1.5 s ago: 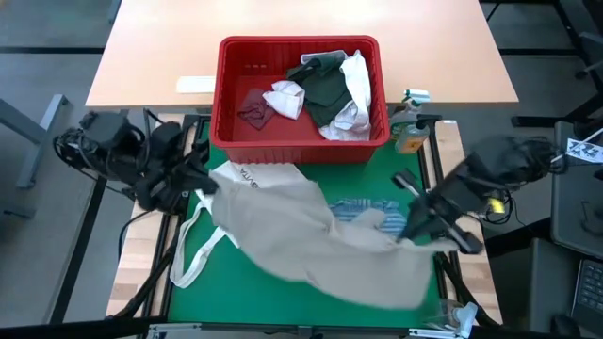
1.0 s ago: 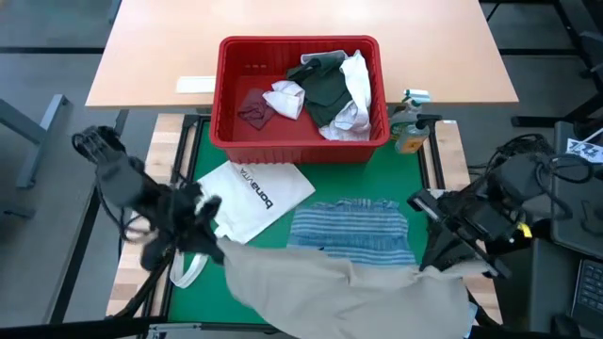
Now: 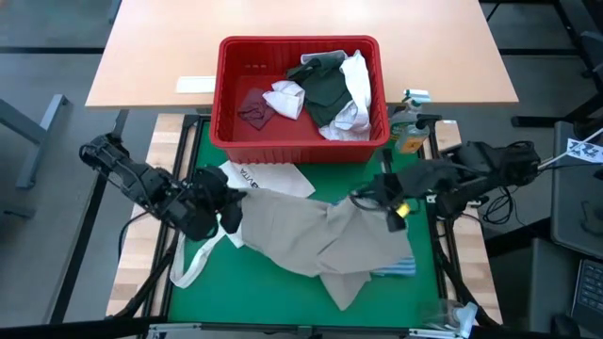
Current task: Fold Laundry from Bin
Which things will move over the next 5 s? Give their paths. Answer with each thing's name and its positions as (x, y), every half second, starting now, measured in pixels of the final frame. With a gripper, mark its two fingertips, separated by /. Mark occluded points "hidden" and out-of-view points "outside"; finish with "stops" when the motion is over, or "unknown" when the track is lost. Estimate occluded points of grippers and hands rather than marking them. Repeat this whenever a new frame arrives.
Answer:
beige shorts: (322, 237) (322, 233) (322, 228) (322, 224) (322, 224) (322, 224) (320, 225) (319, 229) (320, 232) stops
robot's left gripper: (247, 193)/(247, 194) (248, 179)/(252, 186) (250, 193)/(253, 202) (255, 236)/(257, 246) (260, 243)/(261, 252) (264, 243)/(266, 252) (266, 241)/(268, 250) (263, 245)/(265, 254) (258, 248)/(259, 257) stops
robot's right gripper: (354, 193)/(354, 193) (351, 180)/(351, 180) (357, 170)/(357, 170) (357, 170)/(357, 170) (357, 170)/(357, 170) (357, 172)/(357, 172) (363, 176)/(363, 168) (375, 179)/(376, 165) (394, 198)/(393, 185) (402, 206)/(403, 193) (388, 250)/(389, 237)

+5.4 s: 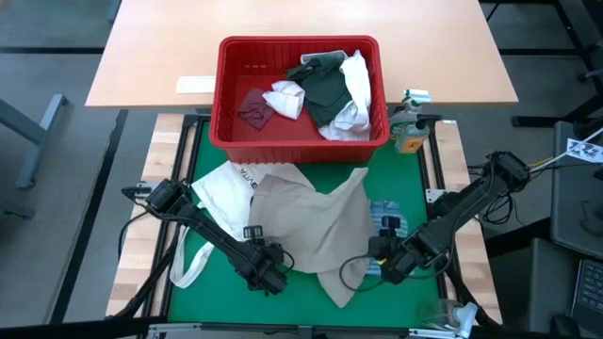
robot's left gripper: (260, 249)/(261, 258) (261, 250)/(262, 259) (262, 250)/(263, 259) (260, 251)/(261, 260) (264, 267)/(264, 277) (271, 265)/(273, 275) (273, 262)/(276, 271) (277, 259)/(279, 268) (278, 255)/(281, 263) (278, 249)/(281, 255) (277, 261)/(277, 261)
robot's right gripper: (373, 255)/(373, 242) (371, 252)/(371, 240) (365, 248)/(366, 236) (362, 246)/(362, 245) (352, 244)/(352, 244) stops

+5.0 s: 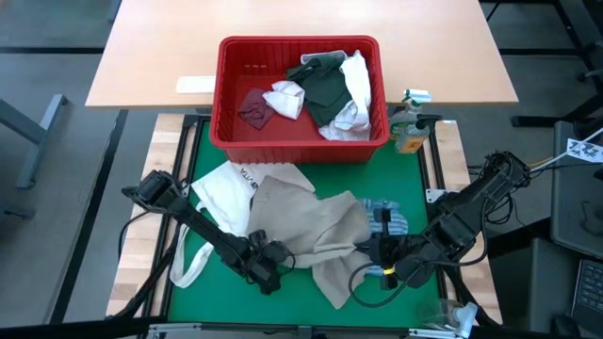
beige shorts: (311, 236) (318, 228) (317, 200) (316, 173) (316, 171) (314, 171) (309, 185) (303, 209) (301, 252) (301, 260) (301, 264)
robot's left gripper: (277, 261)/(277, 261) (263, 221)/(263, 221) (261, 143)/(261, 143) (257, 96)/(257, 96) (256, 133)/(256, 133) (247, 149)/(247, 149) (241, 170)/(241, 170) (237, 241)/(237, 241) (240, 292)/(240, 292) (236, 295)/(236, 298) (247, 280)/(247, 287)
robot's right gripper: (354, 246)/(354, 246) (358, 211)/(358, 211) (371, 123)/(371, 123) (389, 64)/(389, 64) (386, 99)/(386, 99) (384, 107)/(384, 107) (377, 138)/(377, 138) (375, 229)/(375, 229) (375, 328)/(375, 328) outside outside/(380, 336)

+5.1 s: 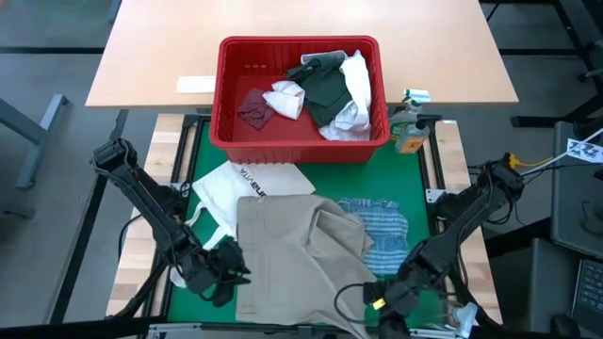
beige shorts: (301, 264) (301, 264) (301, 264) (301, 264) (301, 264) (303, 261) (306, 259) (311, 258) (316, 257) stops
robot's left gripper: (251, 274)/(251, 282) (262, 260)/(262, 268) (262, 260)/(263, 267) (262, 259)/(263, 267) (262, 259)/(263, 267) (262, 259)/(263, 266) (263, 257)/(264, 264) (264, 240)/(267, 247) (257, 225)/(261, 231) stops
robot's right gripper: outside/(378, 332) (375, 257)/(376, 248) (373, 252)/(373, 243) (366, 253)/(367, 244) (362, 251)/(363, 243) (359, 241)/(359, 240) (378, 205)/(379, 204) (392, 198)/(392, 198) (399, 198)/(400, 197) stops

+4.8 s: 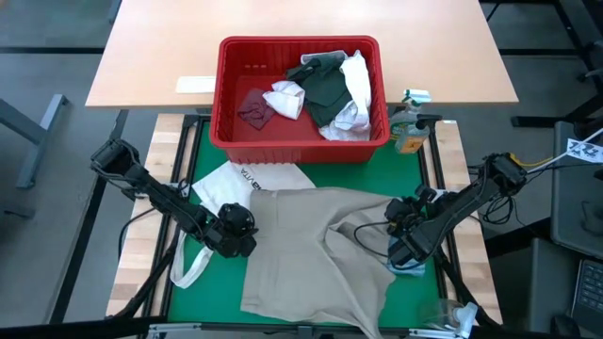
robot's left gripper: (255, 226)/(259, 231) (255, 226)/(259, 231) (257, 226)/(260, 231) (257, 227)/(260, 232) (257, 227)/(260, 232) (257, 227)/(260, 232) (259, 230)/(262, 235) (260, 234)/(263, 239) (257, 238)/(260, 243) (252, 239)/(253, 241) (243, 237)/(243, 238)
robot's right gripper: (401, 199)/(402, 196) (400, 205)/(403, 198) (404, 219)/(408, 212) (397, 238)/(400, 230) (391, 235)/(394, 227) (384, 244)/(386, 236) (390, 254)/(390, 253) (413, 274)/(413, 273) (414, 265)/(415, 264) stops

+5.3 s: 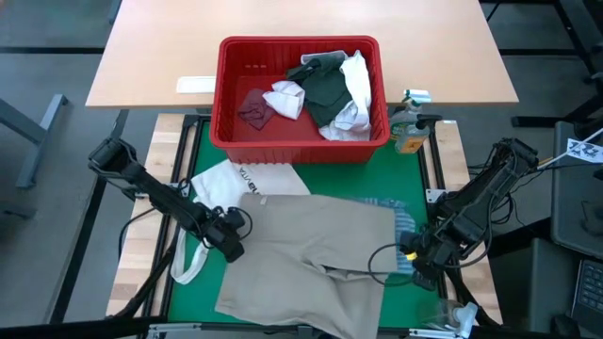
robot's left gripper: (236, 238)/(236, 238) (232, 241)/(233, 243) (237, 242)/(239, 248) (237, 242)/(240, 247) (238, 242)/(240, 247) (241, 246)/(243, 250) (245, 221)/(247, 224) (231, 203)/(238, 207) (237, 203)/(243, 206) (241, 204)/(244, 205) (246, 197)/(247, 197)
robot's right gripper: (412, 266)/(413, 265) (403, 256)/(405, 251) (398, 220)/(402, 211) (390, 213)/(395, 204) (377, 212)/(380, 203) (377, 213)/(380, 204) (377, 214)/(380, 204) (377, 214)/(380, 204) (377, 214)/(380, 204) (375, 214)/(376, 208) (374, 204)/(374, 203)

